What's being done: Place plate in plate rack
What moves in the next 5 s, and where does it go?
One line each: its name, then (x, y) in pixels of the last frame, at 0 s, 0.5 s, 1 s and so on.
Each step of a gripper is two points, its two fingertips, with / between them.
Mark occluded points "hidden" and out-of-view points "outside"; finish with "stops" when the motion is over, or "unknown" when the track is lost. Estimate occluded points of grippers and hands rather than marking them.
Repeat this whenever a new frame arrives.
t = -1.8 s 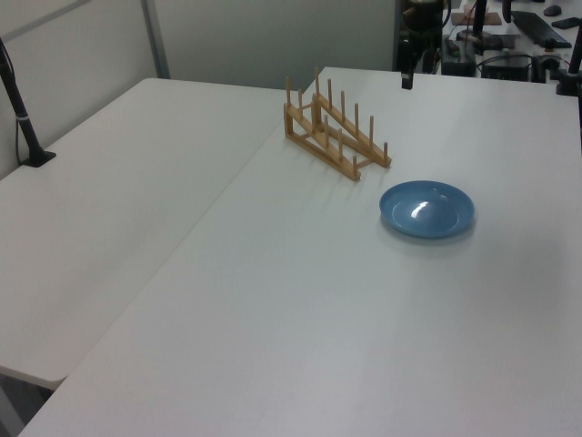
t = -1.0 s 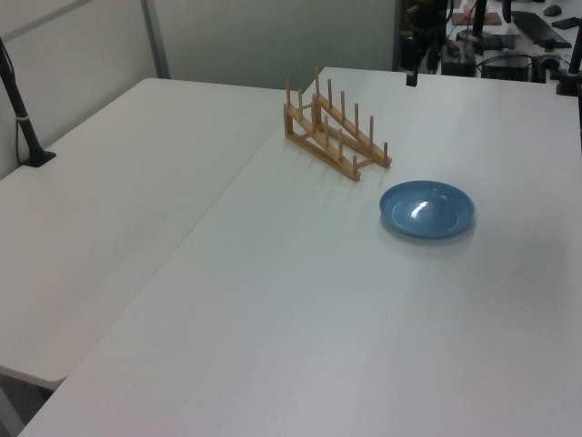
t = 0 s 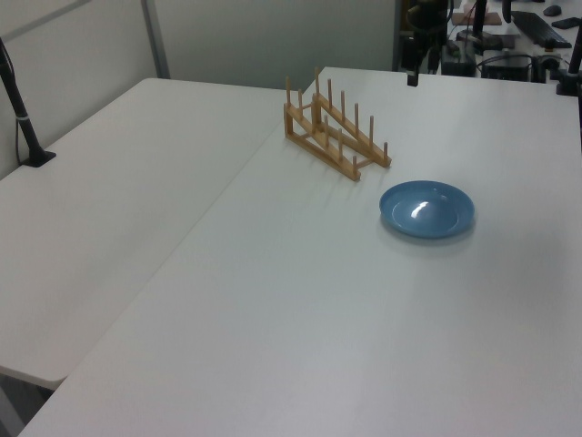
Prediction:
gripper: (432, 71)/(412, 86) (432, 70)/(413, 86) (432, 69)/(413, 85) (432, 70)/(414, 86) (435, 71)/(419, 87) (442, 73)/(429, 90) (444, 74)/(432, 91) (444, 74)/(432, 91) (450, 76)/(443, 93) (453, 122)/(452, 138) (432, 159)/(432, 174)

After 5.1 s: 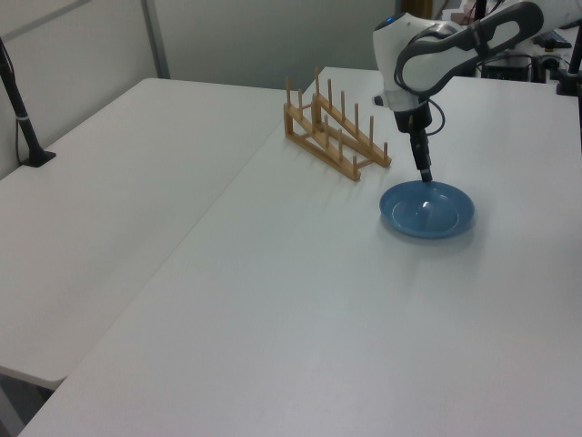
blue plate: (426, 209) (426, 209) (418, 210) (406, 168) (384, 121) (354, 78) (343, 70) (340, 79) (341, 92) (345, 105) (348, 111)
gripper: (427, 167)/(428, 181) (418, 186)/(419, 196) (416, 189)/(416, 191) (407, 163)/(408, 164) (385, 83)/(385, 84) (362, 39)/(362, 41) (353, 32)/(353, 34) (350, 42)/(350, 44) (351, 57)/(351, 59) (352, 59)/(352, 68) (356, 49)/(354, 79)

